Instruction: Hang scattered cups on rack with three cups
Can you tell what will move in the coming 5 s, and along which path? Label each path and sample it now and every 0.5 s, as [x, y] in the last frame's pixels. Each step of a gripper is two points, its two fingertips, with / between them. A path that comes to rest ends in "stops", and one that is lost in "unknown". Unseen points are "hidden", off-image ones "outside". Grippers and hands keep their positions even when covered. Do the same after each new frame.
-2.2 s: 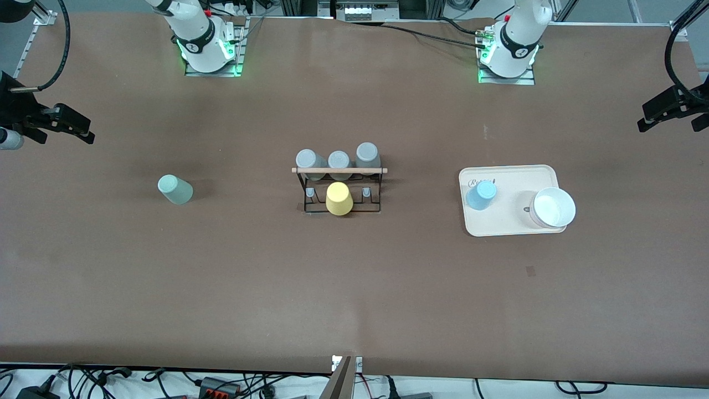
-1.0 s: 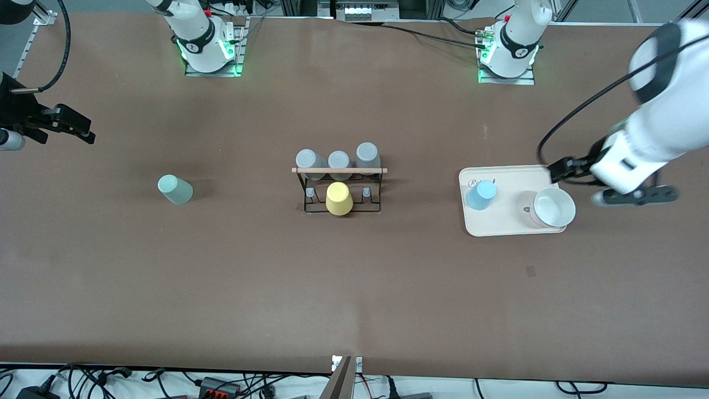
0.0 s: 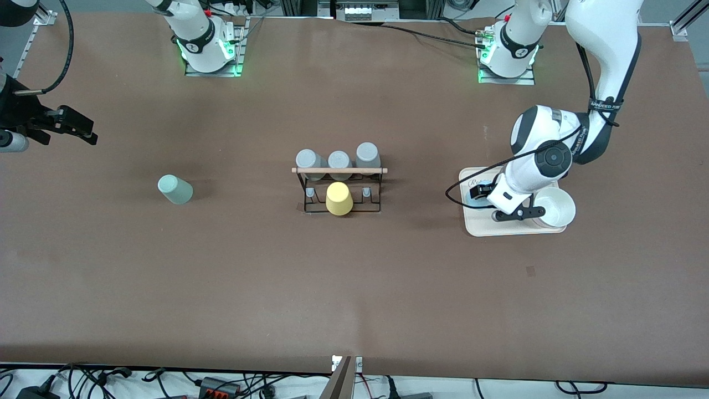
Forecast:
light blue cup: [481, 195] [481, 195] [482, 204] [471, 208] [424, 202] [382, 200] [369, 198] hidden hidden [367, 195] [367, 195]
robot's left gripper: [478, 196]/[508, 193] [476, 193]/[500, 190] [480, 197]/[500, 195] [473, 205]/[494, 200] [420, 198]/[442, 188] [364, 192]/[385, 181] [358, 190]/[378, 179] [358, 193]/[377, 183] [359, 194]/[377, 184] [358, 196]/[381, 183] [396, 204]/[422, 188]
robot's right gripper: [50, 141]/[93, 141] [52, 142]/[95, 142] [53, 143]/[96, 143] [59, 151]/[101, 151] [66, 158]/[107, 158] [71, 163]/[111, 163] [71, 163]/[111, 163] [71, 163]/[111, 163] [75, 165]/[114, 165] [81, 168]/[119, 168] [88, 172]/[126, 172]

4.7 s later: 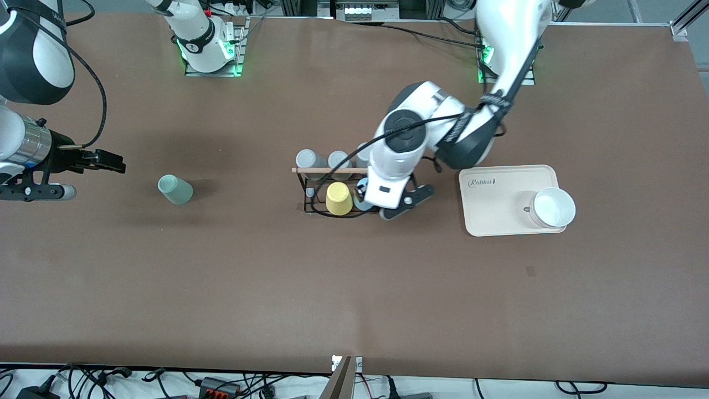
mint green cup: [175, 190] [175, 190] [175, 190] [175, 190] [175, 190] [175, 190] [174, 190] [176, 192] [229, 195] [272, 197] [299, 197]
robot's left gripper: [368, 197]/[392, 183] [424, 207]/[452, 190] [507, 202]/[542, 188] [574, 179]/[614, 173] [615, 132]/[661, 131] [617, 113]/[666, 112] [621, 112]/[670, 111] [616, 114]/[664, 114] [610, 115]/[658, 115] stops
robot's right gripper: [84, 169]/[122, 169] [100, 179]/[136, 179] [131, 184]/[163, 184] [148, 188]/[177, 188] [155, 188]/[184, 188] [157, 188]/[185, 189] [161, 189]/[183, 189] [154, 191]/[177, 189] [217, 189]/[242, 188] [264, 191]/[288, 194] [287, 186]/[311, 190]

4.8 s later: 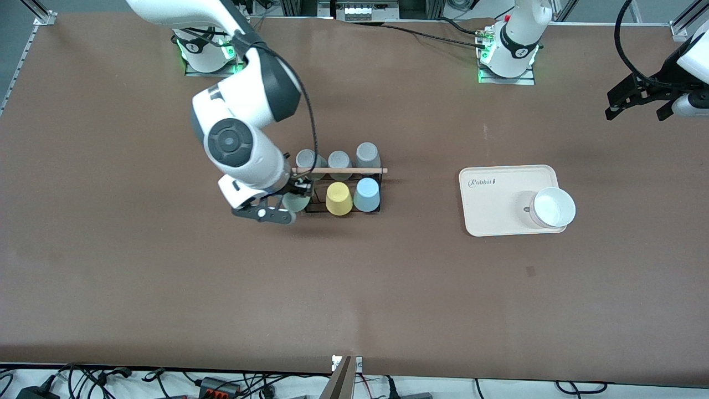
mint green cup: [296, 197] [304, 197] [310, 198] stops
robot's left gripper: [609, 116]/[657, 116] [609, 116]/[657, 116] [609, 117]/[658, 116] [622, 121]/[670, 119] [632, 142]/[682, 140] [634, 136]/[684, 134] stops
robot's right gripper: [279, 189]/[302, 193] [290, 187]/[313, 191] [294, 190]/[317, 193] [296, 192]/[318, 196] [294, 194]/[321, 199] [283, 202]/[315, 208] [216, 207]/[252, 214] [134, 206]/[172, 212] [102, 202]/[142, 208] [27, 190]/[72, 193] [25, 184]/[72, 185]

